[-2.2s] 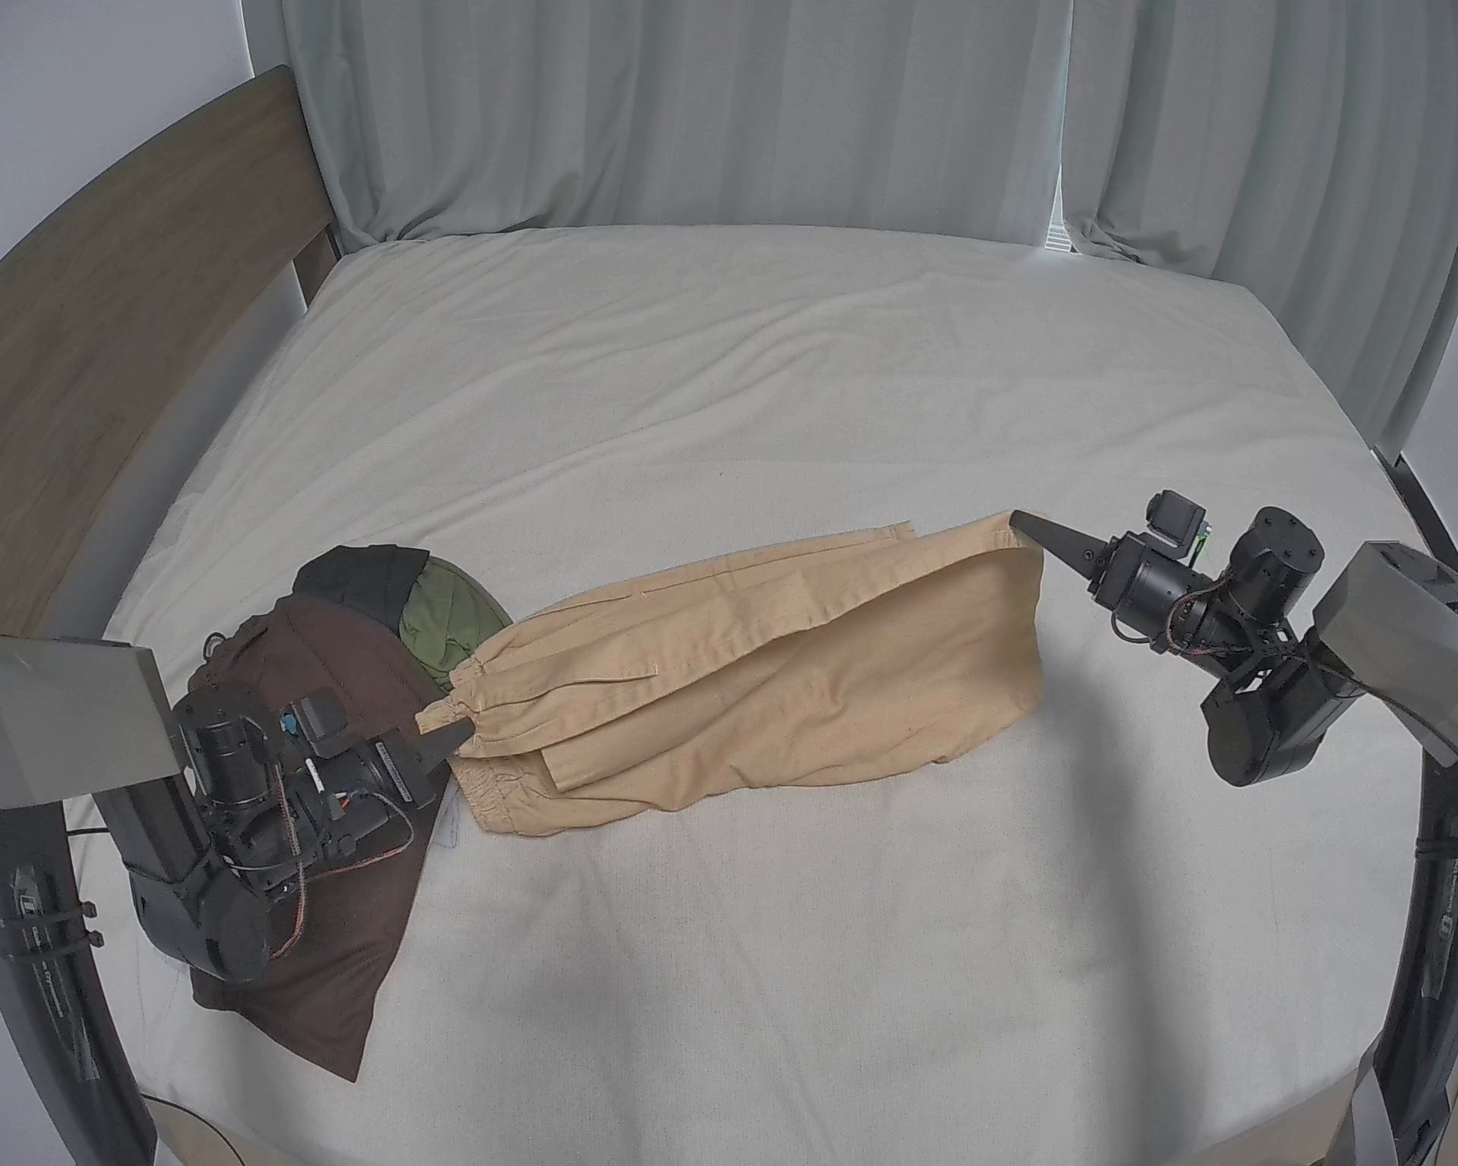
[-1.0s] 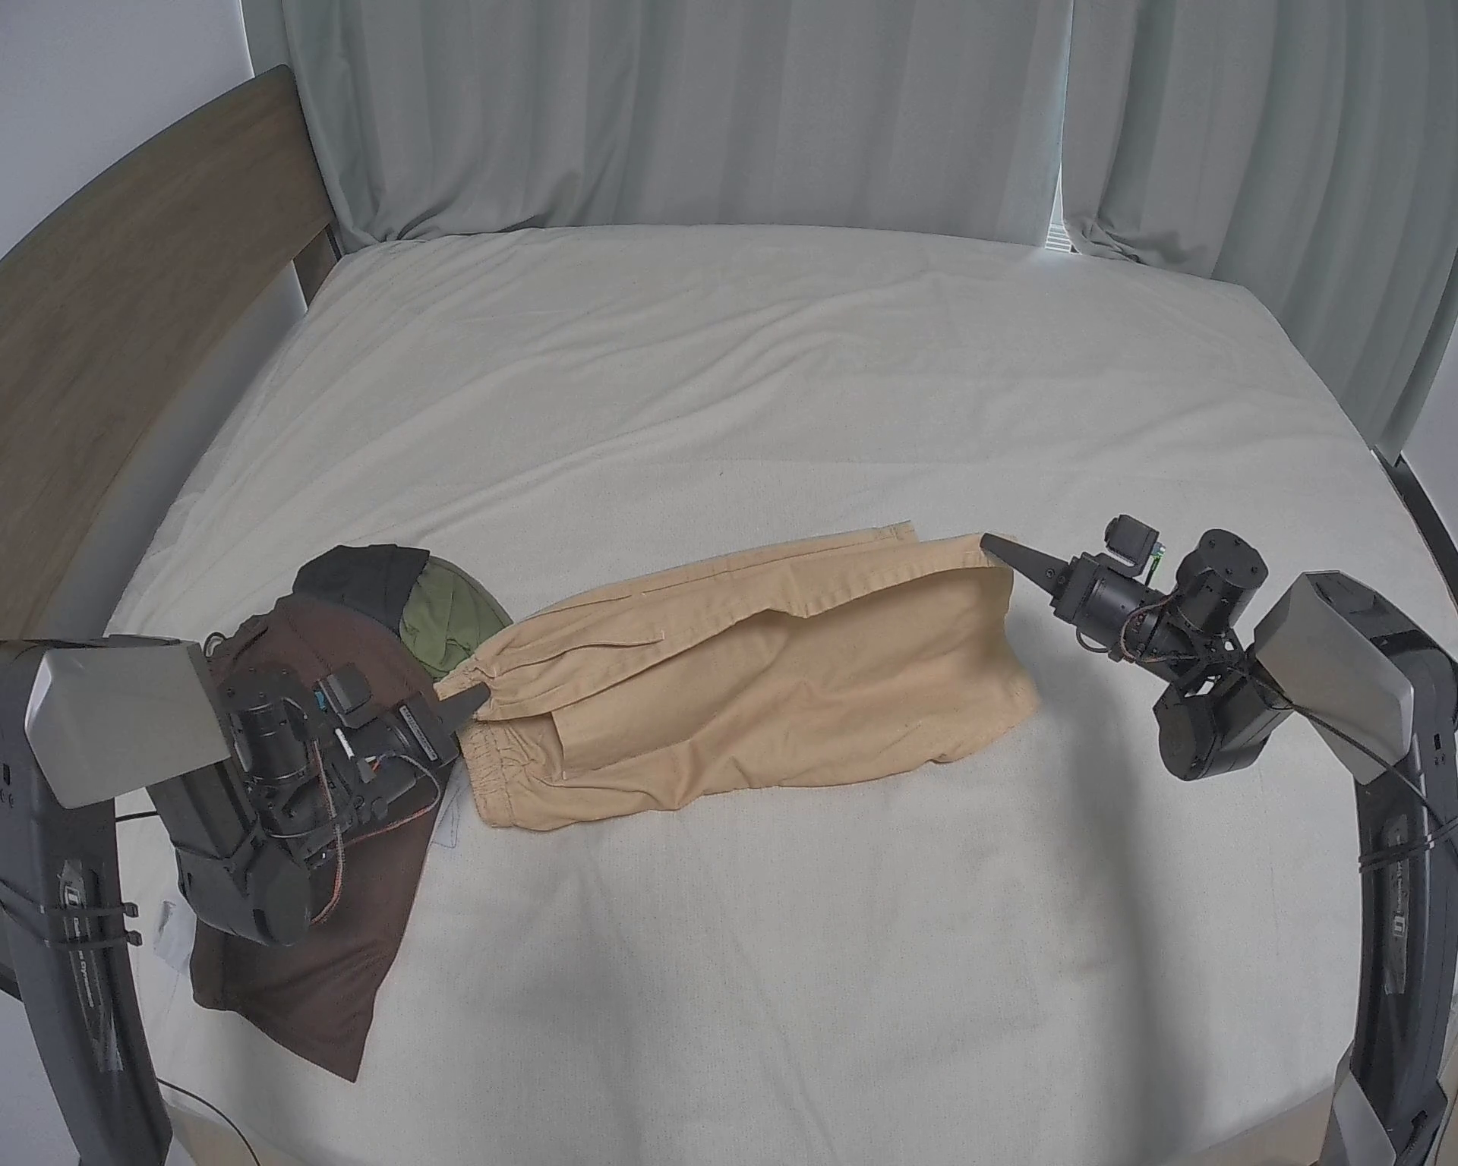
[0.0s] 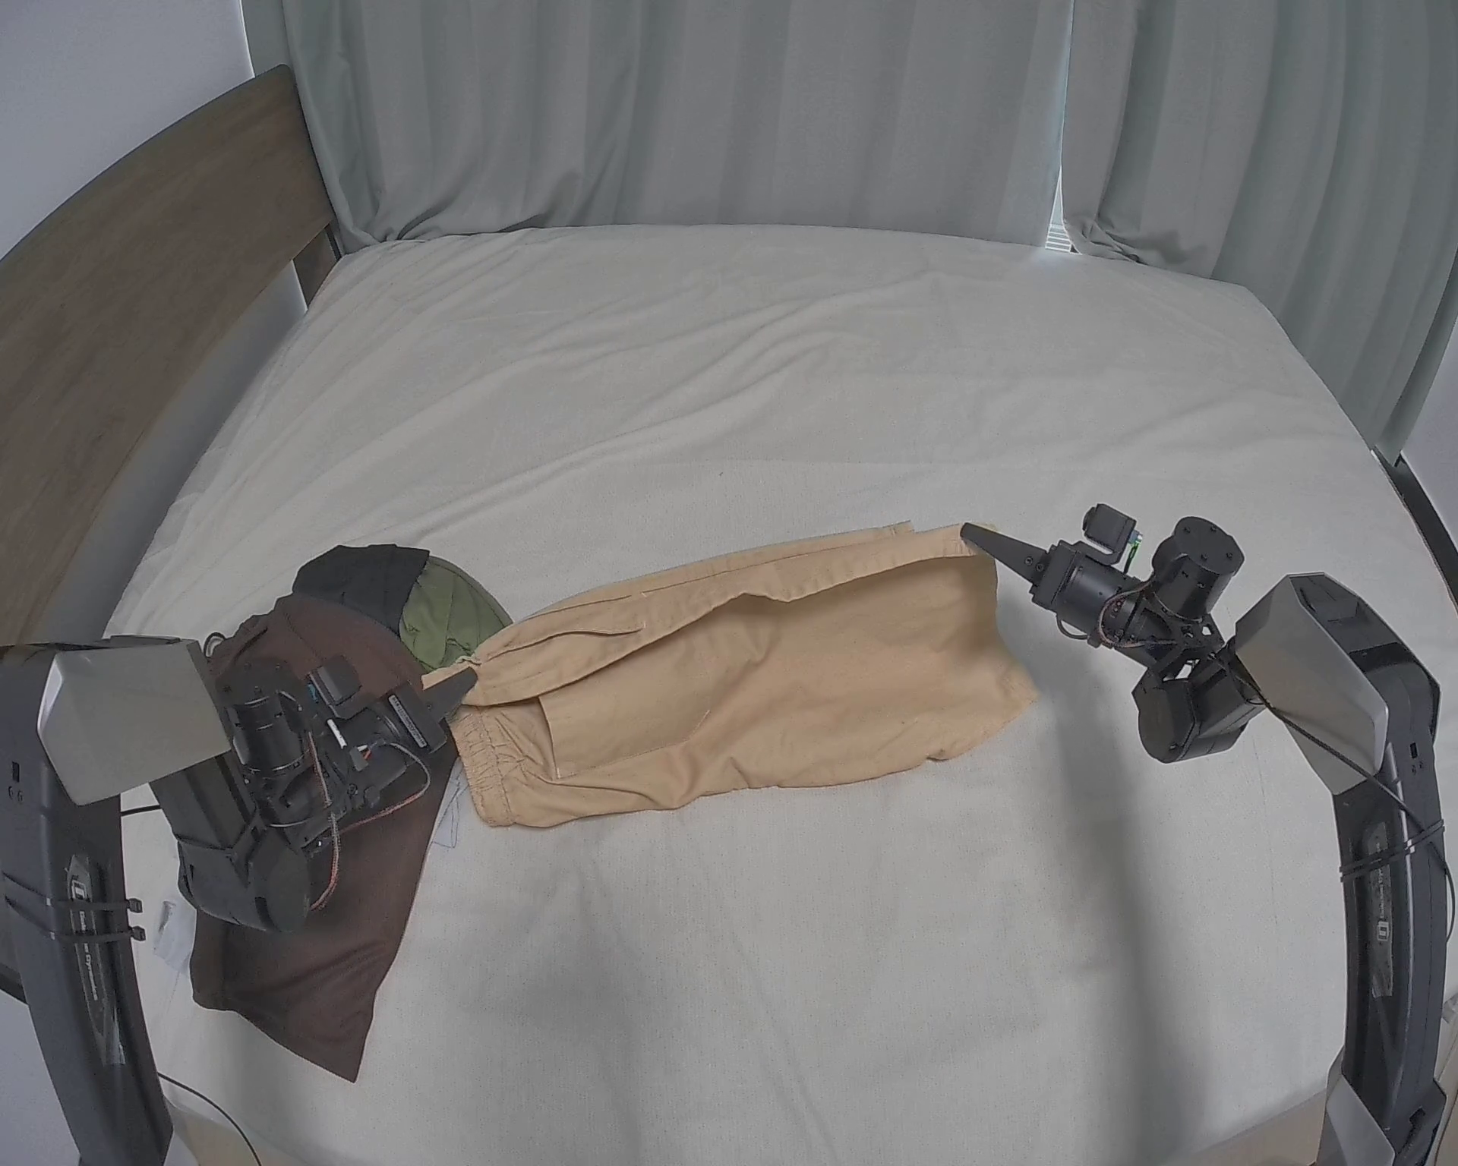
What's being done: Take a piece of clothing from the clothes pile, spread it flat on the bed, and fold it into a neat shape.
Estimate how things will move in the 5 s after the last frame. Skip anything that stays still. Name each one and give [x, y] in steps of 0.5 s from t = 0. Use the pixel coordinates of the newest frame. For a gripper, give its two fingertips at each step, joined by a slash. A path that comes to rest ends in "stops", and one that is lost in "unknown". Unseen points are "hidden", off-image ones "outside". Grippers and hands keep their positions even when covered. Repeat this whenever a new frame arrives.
robot's left gripper: [459, 680]/[468, 674] [380, 648]/[426, 608] [384, 624]/[432, 584] [389, 599]/[458, 588] [390, 594]/[469, 628] [380, 600]/[458, 633] [400, 627]/[475, 664] [404, 637]/[478, 675] stops
robot's right gripper: [969, 527]/[970, 528] [978, 519]/[996, 530] [988, 576]/[1015, 570] [964, 623]/[1010, 615] [951, 646]/[999, 640] [942, 668]/[990, 669] [922, 715]/[971, 720] [899, 766]/[949, 769] [873, 753]/[925, 755] [825, 721]/[876, 734] [828, 722]/[865, 732]

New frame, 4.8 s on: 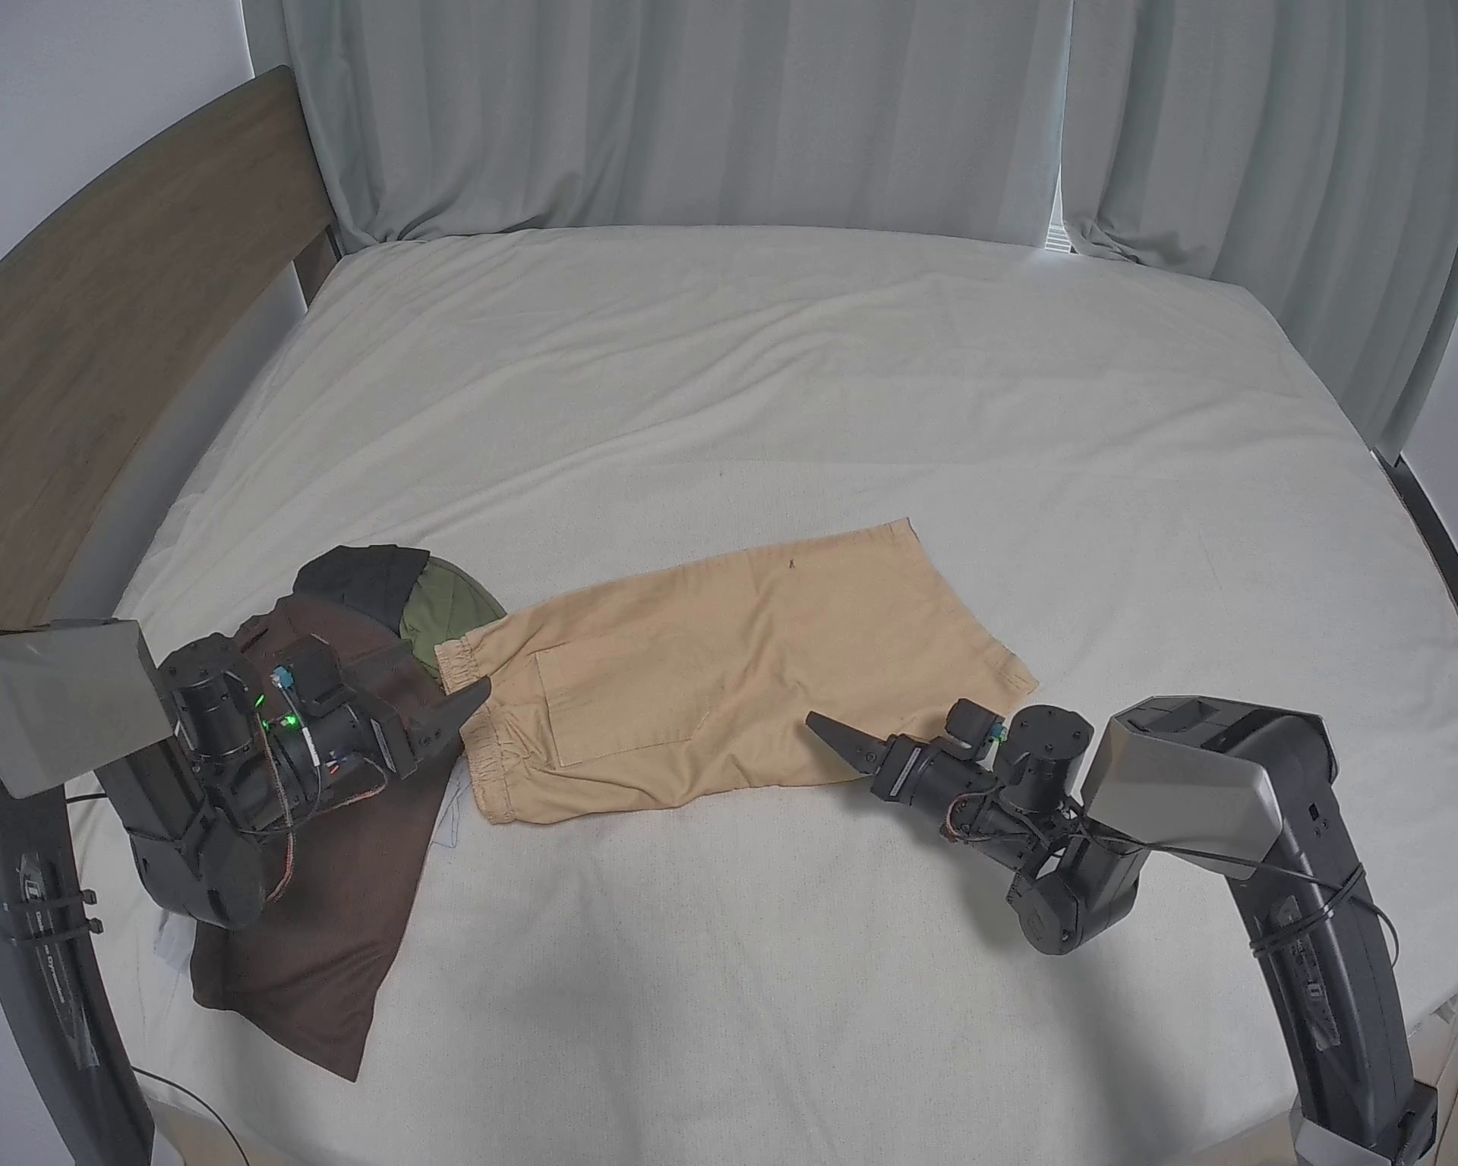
tan shorts: [736, 679] [736, 679] [747, 699] [768, 729] [791, 764] [813, 799] [827, 820] stops
robot's left gripper: [408, 644]/[482, 682] [408, 644]/[482, 681] [417, 649]/[491, 688] [420, 657]/[493, 695] [427, 667]/[500, 705] [426, 669]/[499, 707] [437, 674]/[506, 715] [441, 676]/[509, 718] [460, 723]/[524, 771] [468, 741]/[529, 788] [492, 775]/[550, 783]
robot's right gripper: [818, 716]/[870, 729] [845, 735]/[848, 735] [856, 772]/[860, 773] [879, 805]/[883, 806] [932, 862]/[936, 862] [961, 906]/[965, 906] [933, 920]/[983, 921] [877, 1006]/[948, 982] [849, 937]/[911, 905] [909, 776]/[956, 744] [938, 785]/[987, 740]

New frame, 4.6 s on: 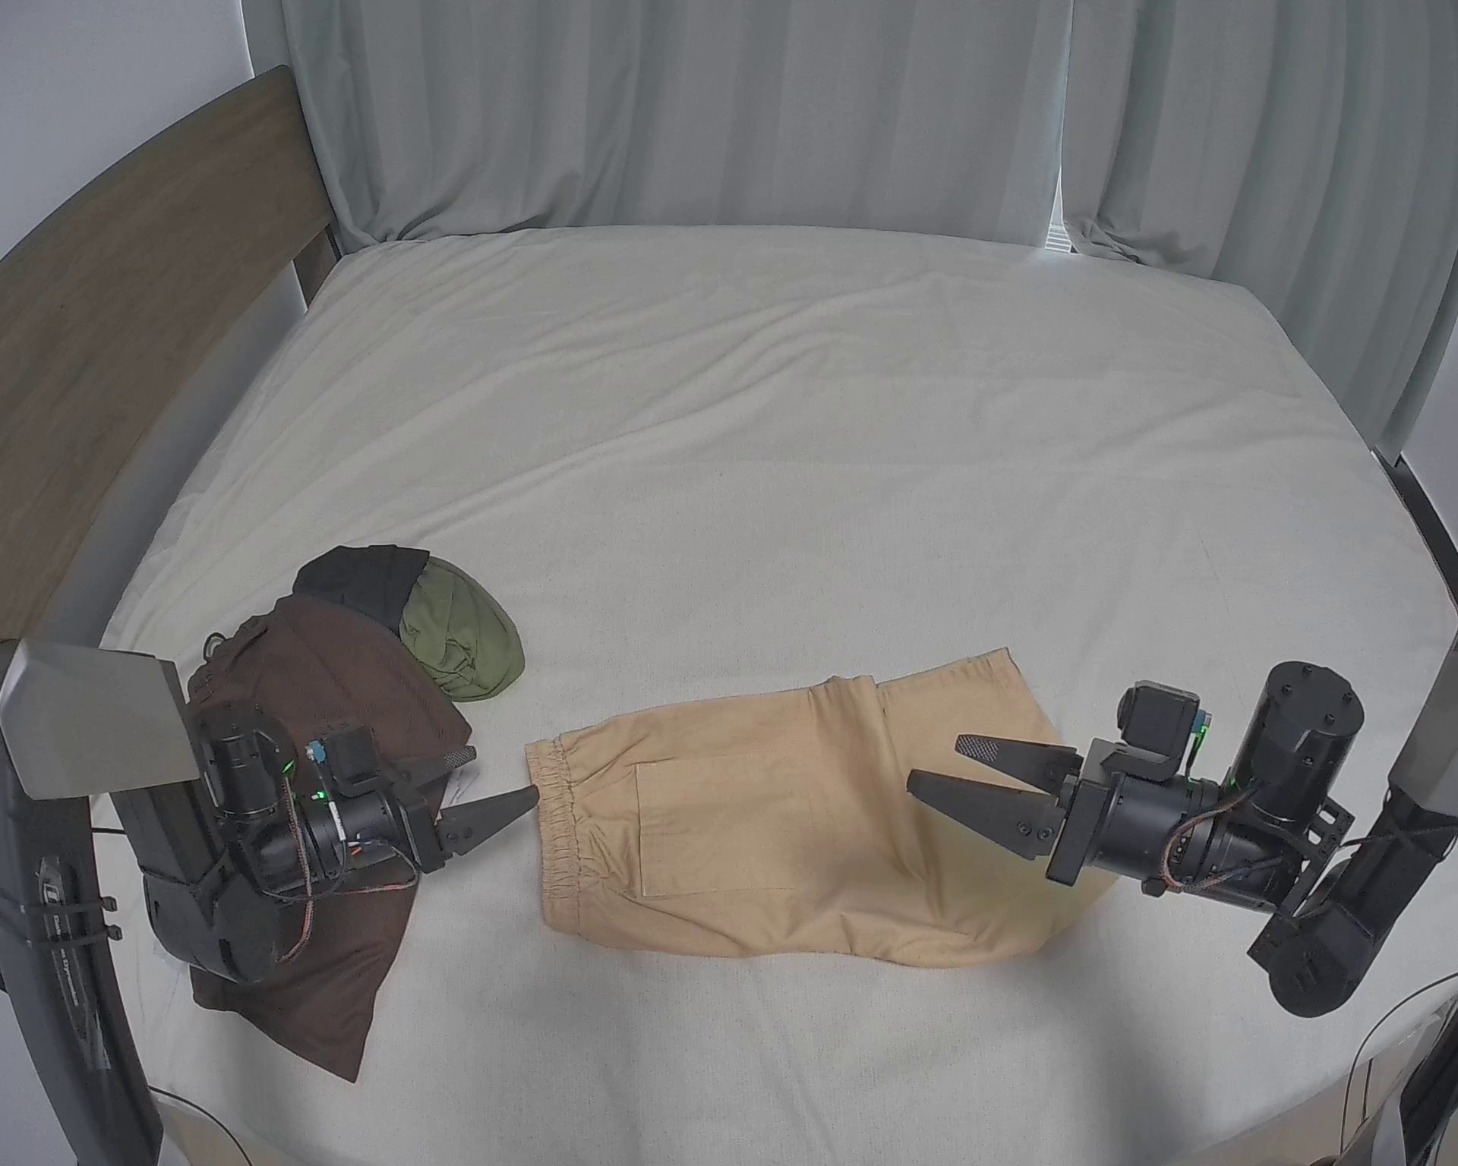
tan shorts: [827, 820] [827, 820] [827, 820] [827, 820] [827, 820] [827, 820] [827, 820] [829, 820] [818, 814] [796, 808] [769, 803]
robot's left gripper: [472, 749]/[532, 791] [496, 781]/[556, 787] [518, 834]/[584, 837] [546, 877]/[616, 881] [569, 894]/[637, 882] [598, 868]/[657, 832] [592, 841]/[651, 804] [617, 830]/[624, 826] [598, 820]/[605, 817] [569, 793]/[576, 790] [540, 782]/[547, 778]
robot's right gripper: [915, 771]/[963, 736] [939, 784]/[988, 738] [938, 785]/[988, 738] [935, 785]/[985, 738] [931, 793]/[981, 746] [917, 811]/[969, 762] [913, 820]/[965, 772] stops

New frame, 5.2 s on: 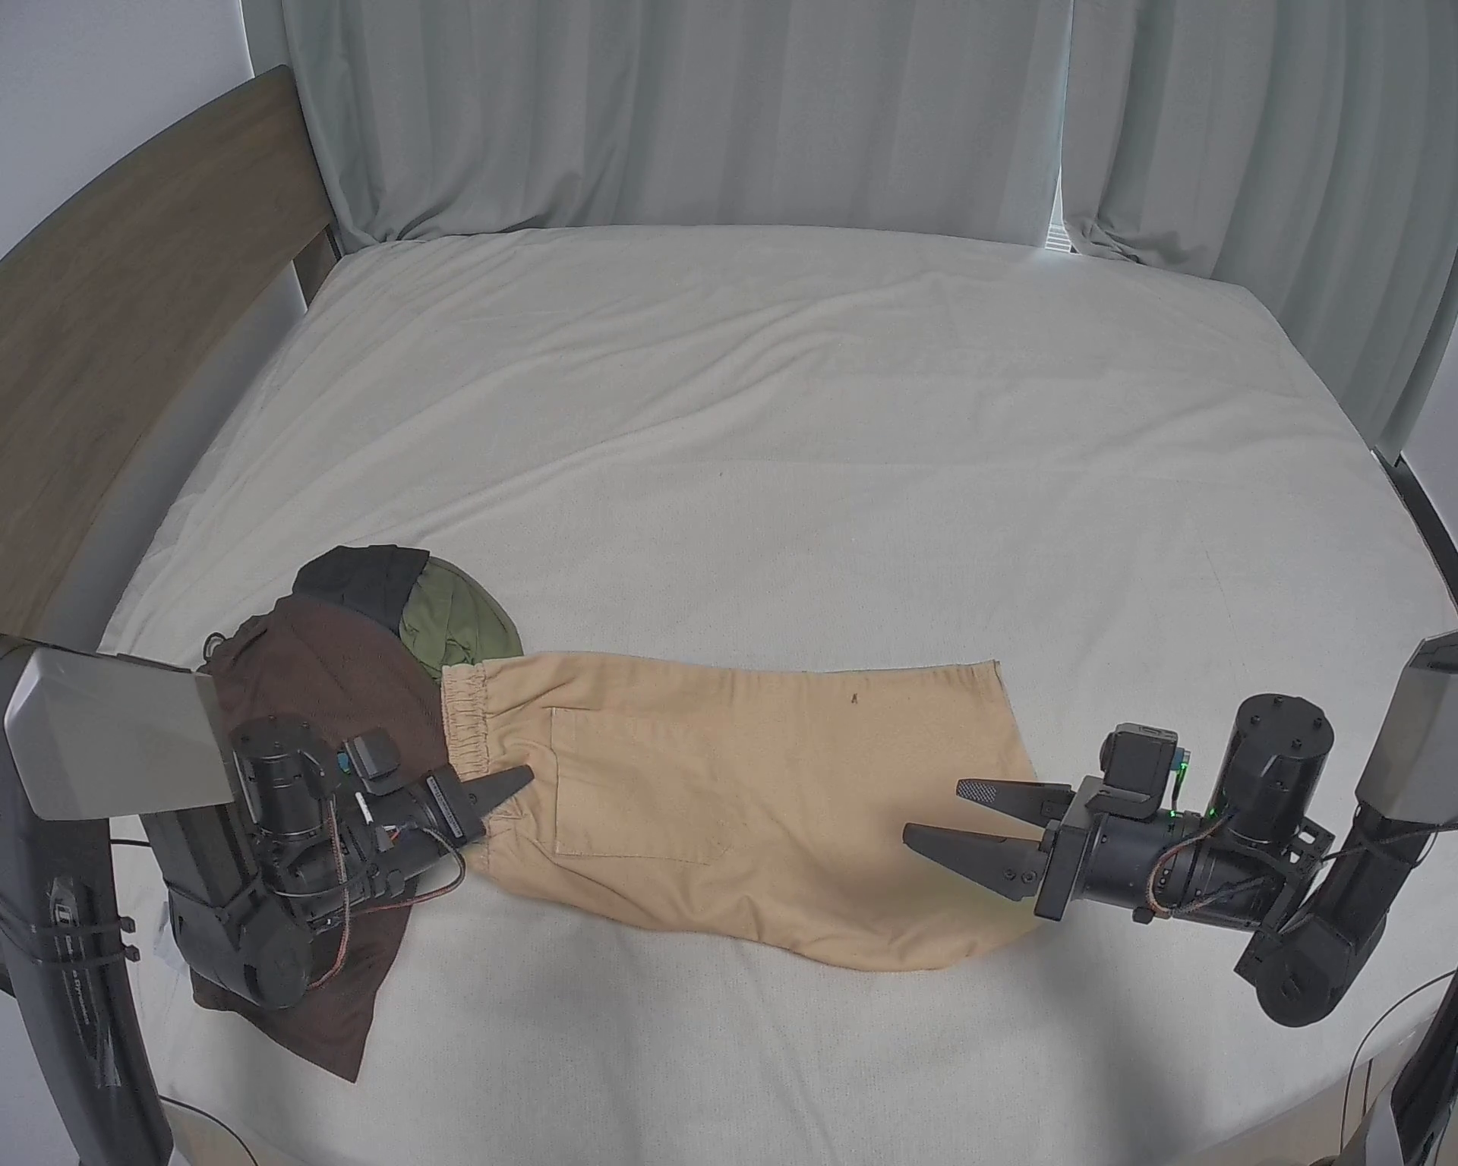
tan shorts: [759, 802] [729, 797] [691, 800] [697, 803] [705, 806] [723, 804] [740, 801] [759, 799] [783, 799] [802, 809] [807, 816]
robot's left gripper: [519, 774]/[526, 770] [489, 757]/[495, 753] [436, 759]/[441, 755] [431, 757]/[437, 754] [481, 756]/[487, 754] [531, 744]/[538, 742] [570, 730]/[578, 728] [619, 723]/[626, 720] [693, 725]/[700, 721] [753, 741]/[761, 739] [793, 764]/[801, 761]
robot's right gripper: [911, 824]/[964, 780] [907, 825]/[960, 782] [903, 830]/[958, 786] [903, 830]/[957, 786] [906, 827]/[961, 783] [911, 822]/[965, 780] [922, 813]/[976, 772] [953, 781]/[1008, 745] [986, 745]/[1040, 717] [1007, 714]/[1060, 692] [1013, 705]/[1065, 684]

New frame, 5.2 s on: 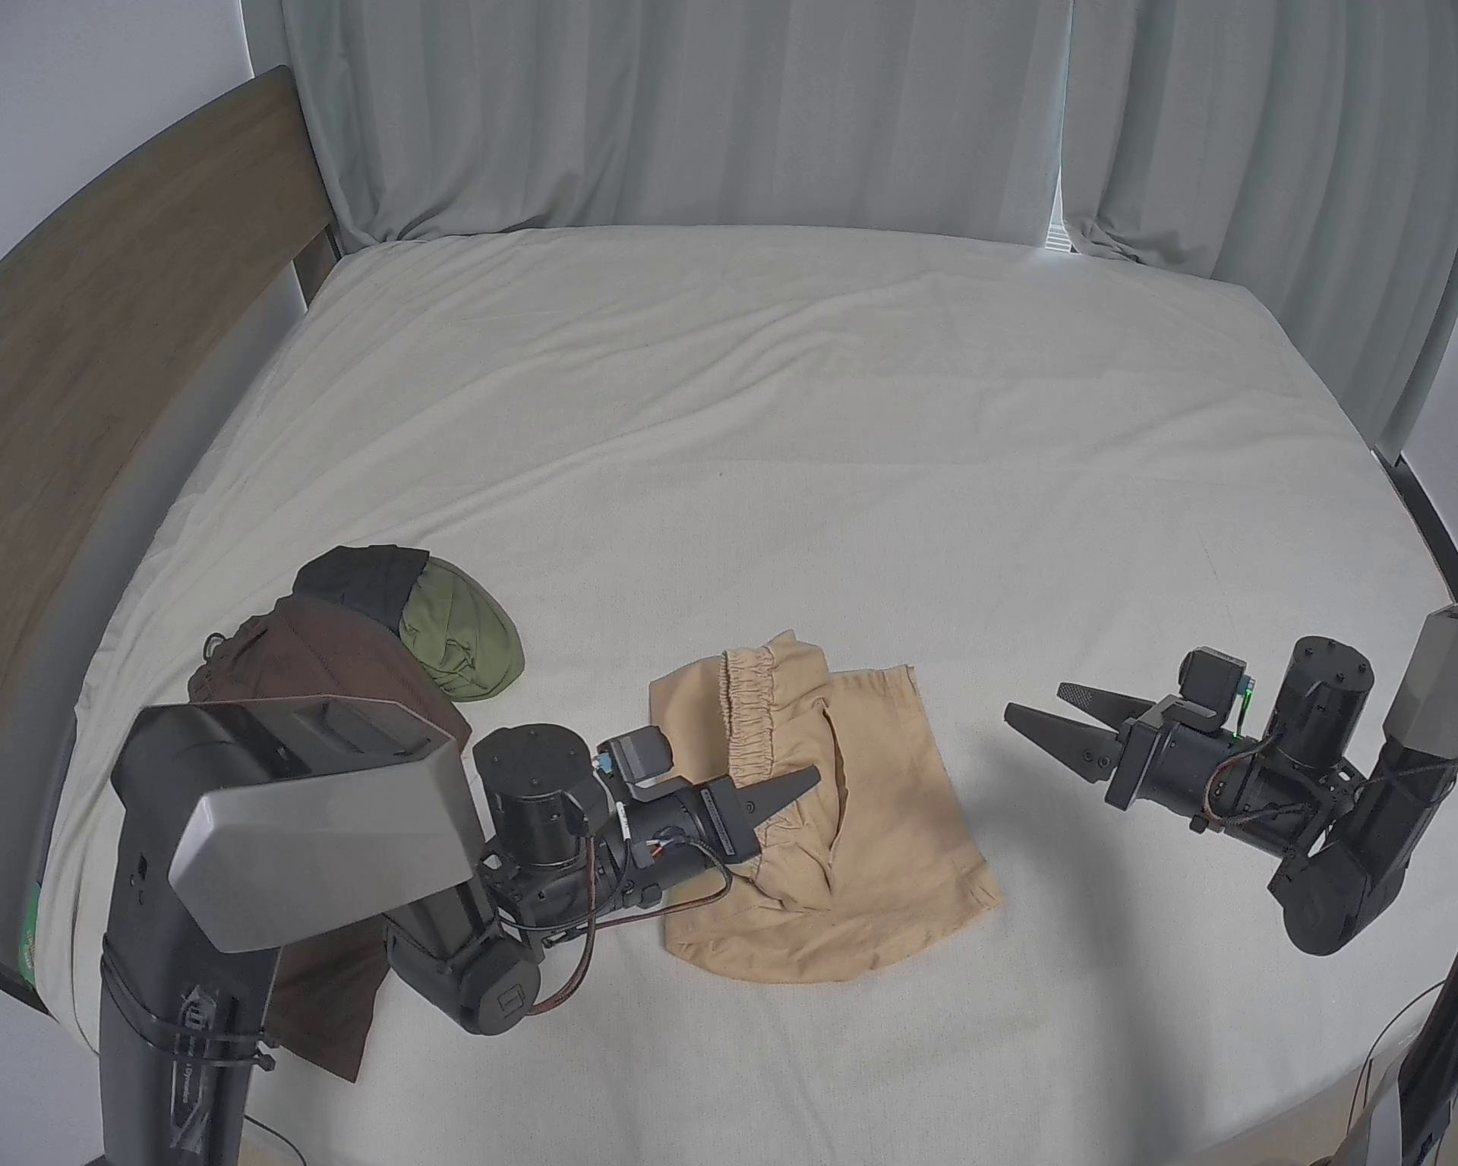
robot's left gripper: [804, 773]/[812, 771] [804, 777]/[812, 775] [799, 784]/[815, 780] [763, 777]/[833, 762] [695, 700]/[771, 685] [580, 655]/[653, 641] [426, 682]/[484, 704] [406, 716]/[478, 810] [405, 734]/[475, 825] [405, 738]/[475, 831] [405, 744]/[473, 838]
robot's right gripper: [1013, 705]/[1065, 684] [1011, 707]/[1064, 686] [1011, 706]/[1064, 685] [1011, 707]/[1063, 686] [1009, 717]/[1061, 694] [1006, 731]/[1058, 703] [992, 754]/[1046, 728] [983, 798]/[1039, 779] [969, 863]/[1026, 850] [945, 874]/[1000, 869] [894, 885]/[949, 883]

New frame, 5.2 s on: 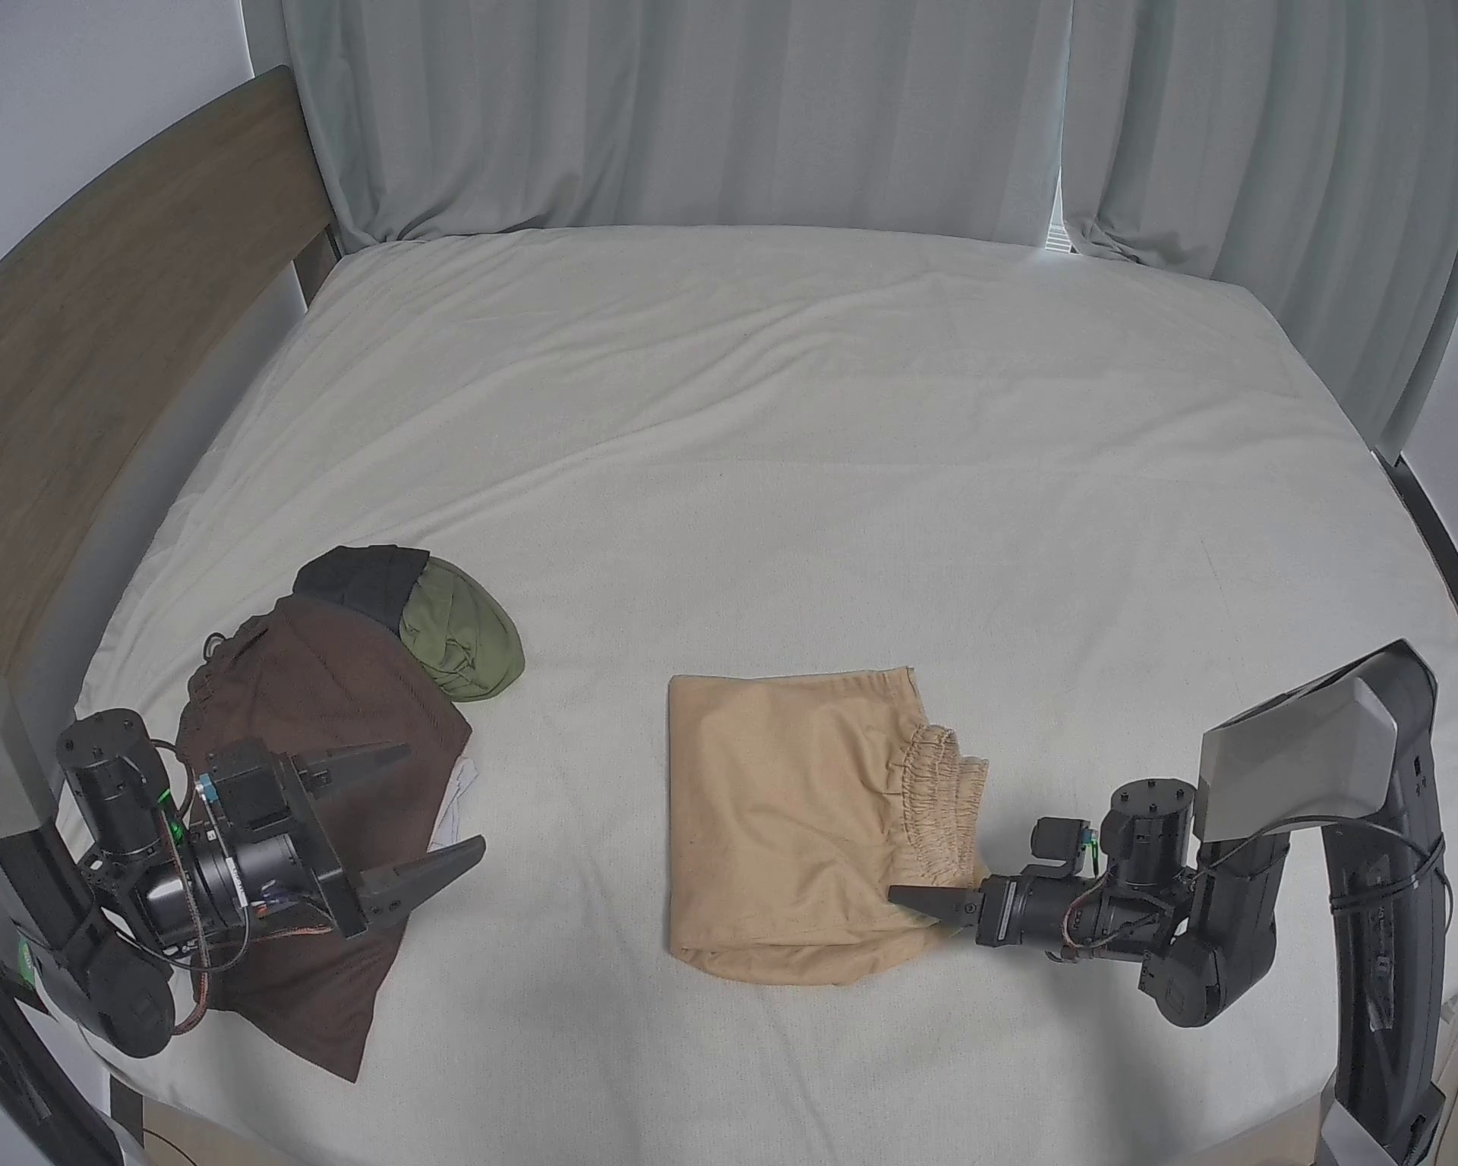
tan shorts: [820, 824] [816, 819] [813, 813] [808, 785] [805, 716] [801, 594] [803, 547] [808, 521] [813, 496] [820, 471] [827, 446]
robot's left gripper: [408, 746]/[477, 841] [409, 750]/[477, 845] [415, 754]/[481, 861] [410, 751]/[477, 859] [415, 759]/[481, 869] [420, 767]/[486, 878] [422, 770]/[487, 881] [422, 775]/[488, 885] [433, 788]/[497, 900] stops
robot's right gripper: [893, 887]/[944, 885] [915, 895]/[922, 895] [914, 869]/[922, 869] [890, 796]/[897, 794] [882, 662]/[888, 659] [882, 529]/[887, 529] [888, 455]/[892, 458] [865, 479]/[869, 481] [868, 429]/[872, 431] [858, 403]/[863, 406] [873, 393]/[878, 396]

